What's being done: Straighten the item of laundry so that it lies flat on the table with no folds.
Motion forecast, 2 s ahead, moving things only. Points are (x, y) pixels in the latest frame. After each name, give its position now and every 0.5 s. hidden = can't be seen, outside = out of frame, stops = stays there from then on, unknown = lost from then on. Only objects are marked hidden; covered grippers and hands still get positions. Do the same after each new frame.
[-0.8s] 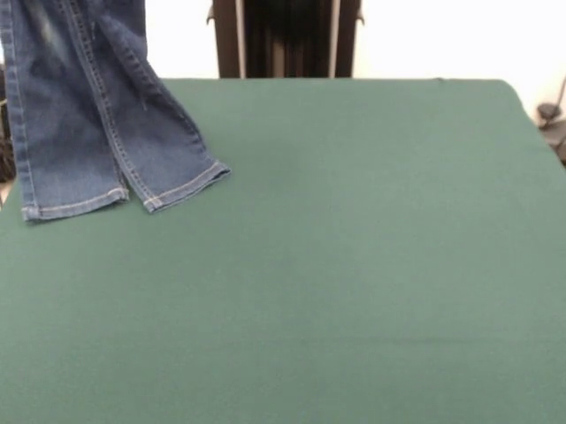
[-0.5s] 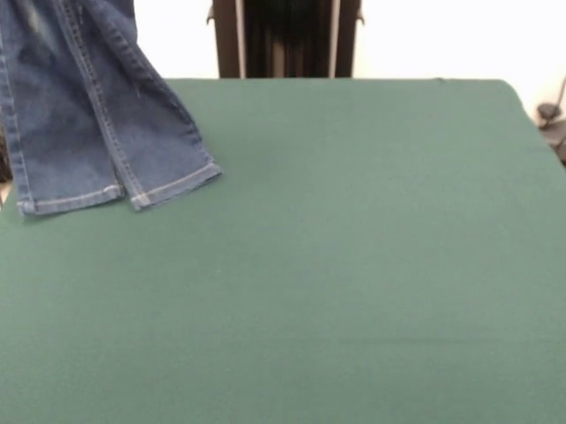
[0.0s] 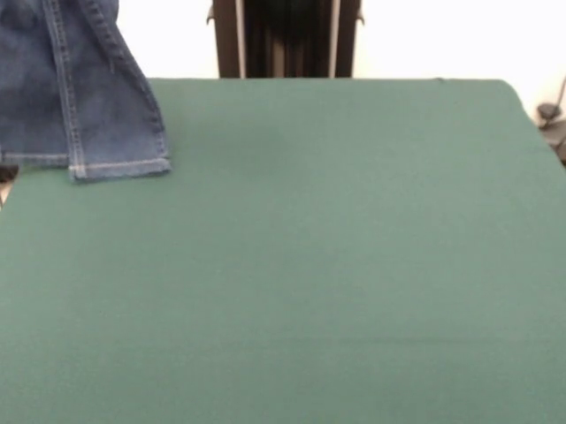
blue jeans: (73, 93) (72, 81) (96, 51) hidden (4, 75)

